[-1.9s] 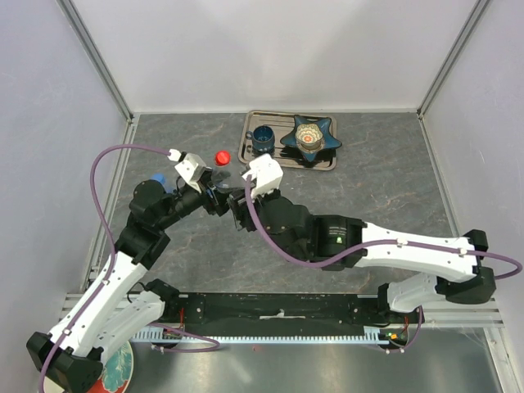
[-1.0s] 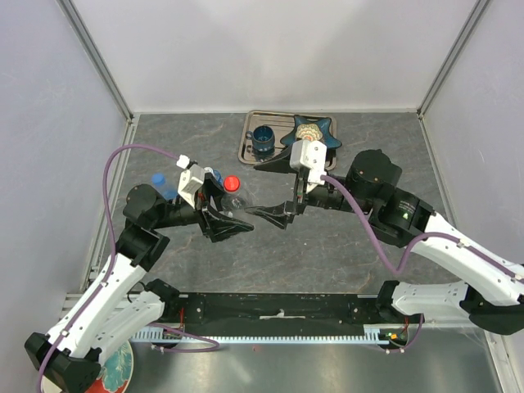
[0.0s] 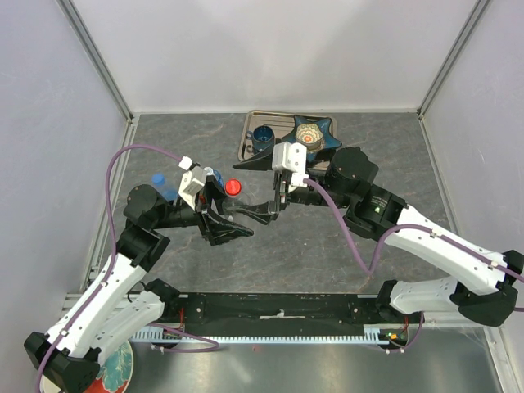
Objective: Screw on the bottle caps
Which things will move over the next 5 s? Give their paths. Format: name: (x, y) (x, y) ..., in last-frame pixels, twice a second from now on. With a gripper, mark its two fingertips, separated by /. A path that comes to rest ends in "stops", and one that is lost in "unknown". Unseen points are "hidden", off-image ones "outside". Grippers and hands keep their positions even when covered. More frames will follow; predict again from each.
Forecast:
red bottle cap: (233, 187) (233, 187) (233, 187) (241, 164) (242, 177) (241, 197) (240, 198) (239, 199) (240, 203) (243, 208) (242, 204)
clear plastic bottle: (234, 205) (235, 205) (235, 205) (236, 206) (237, 215) (238, 218) stops
robot's left gripper: (253, 212)/(252, 232) (253, 214)/(252, 233) (253, 214)/(252, 234) (253, 216)/(251, 237) (252, 220)/(251, 242) (252, 224)/(251, 245) (253, 224)/(252, 245) (252, 225)/(251, 246) (251, 226)/(250, 247) (250, 228)/(249, 249) (248, 223)/(250, 243)
robot's right gripper: (228, 205)/(233, 167) (226, 197)/(229, 171) (226, 192)/(228, 177) (234, 170)/(237, 158) (237, 184)/(238, 174) (237, 204)/(238, 195) (232, 209)/(233, 200) (234, 206)/(236, 196) (233, 209)/(235, 199) (240, 216)/(240, 206) (238, 209)/(240, 200)

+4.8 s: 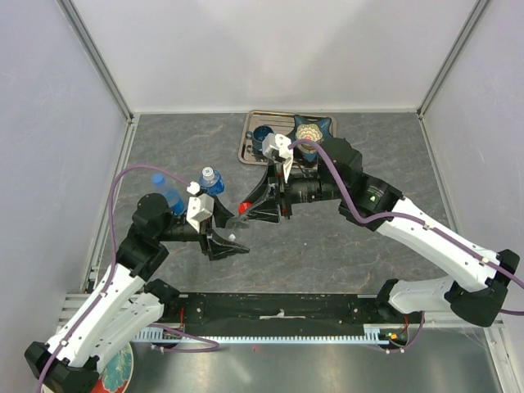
red bottle cap: (245, 209) (236, 193) (241, 188) (244, 188) (238, 189) (234, 191) (233, 192) (230, 190) (225, 183) (220, 180) (226, 196)
clear plastic bottle: (237, 225) (233, 215) (232, 212) (231, 212) (229, 214) (227, 215) (226, 214) (224, 210) (223, 202) (218, 199) (224, 213)
robot's left gripper: (249, 227)/(249, 249) (246, 214)/(250, 233) (243, 210)/(249, 228) (240, 208)/(247, 226) (238, 207)/(245, 225) (238, 211)/(245, 229) (238, 210)/(245, 228) (237, 207)/(244, 225) (232, 196)/(241, 214) (231, 194)/(240, 212) (241, 215)/(242, 236)
robot's right gripper: (241, 215)/(242, 206) (230, 199)/(233, 191) (236, 195)/(241, 186) (238, 191)/(241, 185) (224, 192)/(230, 186) (228, 198)/(234, 190) (226, 199)/(233, 189) (226, 202)/(234, 190) (231, 225)/(238, 210) (243, 228)/(251, 208) (251, 202)/(259, 158)

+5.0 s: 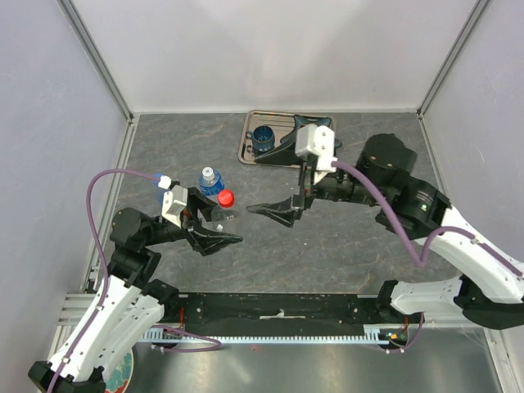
red bottle cap: (226, 197) (226, 198) (226, 198) (226, 197) (225, 197) (225, 197) (226, 194) (228, 186) (229, 186) (227, 190) (225, 193)
robot's right gripper: (248, 205)/(255, 161) (233, 215)/(233, 174) (221, 213)/(220, 181) (220, 211)/(219, 185) (220, 210)/(219, 187) (219, 204)/(219, 191) (222, 193)/(222, 181) (225, 182)/(225, 172) (225, 191)/(225, 182) (224, 196)/(222, 187) (221, 200)/(220, 190)

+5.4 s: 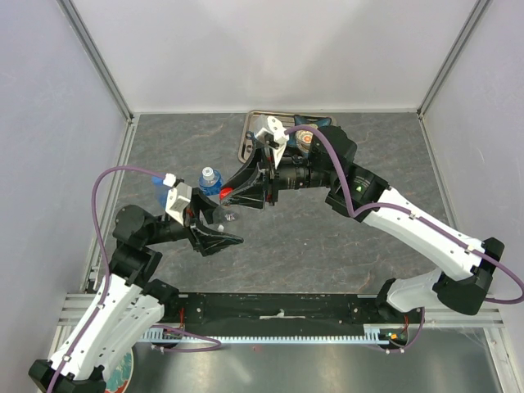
clear plastic bottle: (225, 215) (226, 217) (224, 217) (222, 215) (218, 215) (218, 213) (217, 210) (215, 210) (213, 211) (211, 212) (210, 217)
robot's left gripper: (242, 218)/(243, 238) (242, 220)/(242, 240) (239, 218)/(241, 237) (237, 214)/(239, 234) (232, 213)/(235, 233) (231, 213)/(234, 233) (230, 209)/(234, 227) (227, 206)/(234, 223) (225, 205)/(234, 220) (222, 210)/(232, 223) (223, 213)/(233, 227)
robot's right gripper: (222, 200)/(221, 190) (223, 202)/(223, 192) (226, 201)/(227, 191) (230, 197)/(231, 188) (228, 193)/(229, 186) (230, 190)/(231, 184) (226, 189)/(229, 182) (215, 185)/(220, 178) (213, 185)/(220, 180) (206, 189)/(217, 186) (212, 192)/(223, 191)

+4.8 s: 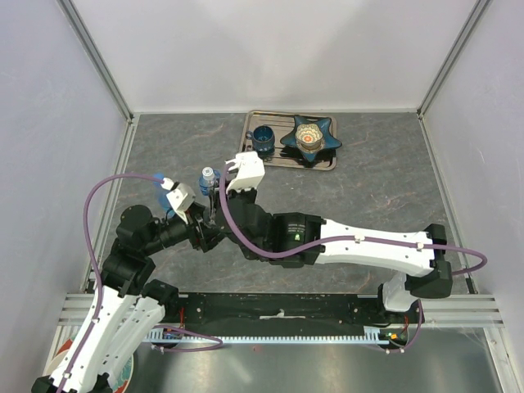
red bottle cap: hidden hidden (206, 188) (217, 219) (218, 236) (218, 236) (218, 230) (219, 221) hidden hidden (209, 183)
clear plastic bottle: (210, 217) hidden (210, 206) (219, 231) (219, 245) (218, 244) (218, 240) (219, 232) (217, 213) (214, 207) (211, 203)
robot's left gripper: (223, 212)/(233, 226) (226, 213)/(235, 227) (225, 195)/(234, 214) (239, 225)/(238, 249) (240, 244)/(232, 270) (241, 242)/(233, 268) (242, 237)/(235, 263) (241, 230)/(237, 255) (233, 206)/(239, 226) (229, 203)/(238, 221) (224, 193)/(234, 212)
robot's right gripper: (212, 192)/(223, 190) (210, 195)/(225, 192) (212, 214)/(233, 204) (251, 212)/(260, 178) (225, 238)/(215, 207) (216, 244)/(205, 220) (213, 242)/(206, 229) (210, 232)/(206, 219) (198, 195)/(207, 185) (207, 184)/(222, 178) (200, 193)/(228, 167)

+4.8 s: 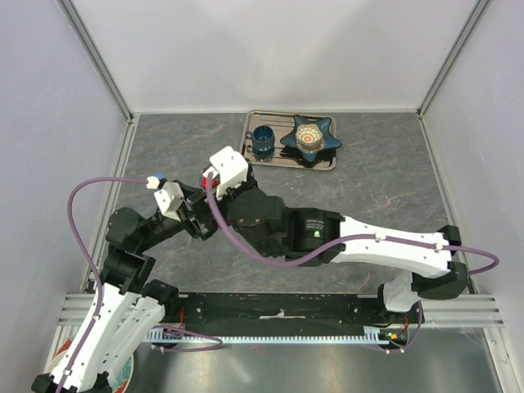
red bottle cap: (210, 183) (213, 203) (217, 223) (218, 226) (218, 224) (219, 206) (214, 191) hidden hidden hidden (211, 228)
clear plastic bottle: (211, 205) (215, 219) (218, 234) (219, 237) (219, 236) (220, 221) (216, 209) hidden hidden hidden (215, 239)
robot's left gripper: (223, 193)/(234, 211) (233, 205)/(237, 228) (239, 233)/(234, 258) (239, 233)/(234, 259) (239, 233)/(234, 258) (239, 222)/(237, 246) (231, 204)/(237, 224) (224, 205)/(234, 221) (222, 204)/(232, 220) (225, 204)/(232, 224) (236, 235)/(232, 260)
robot's right gripper: (194, 197)/(225, 176) (234, 201)/(244, 165) (221, 224)/(211, 197) (219, 232)/(209, 214) (217, 230)/(211, 219) (217, 217)/(214, 206) (212, 194)/(215, 185) (202, 194)/(211, 187) (204, 193)/(225, 183) (227, 176)/(249, 150) (210, 222)/(208, 200)

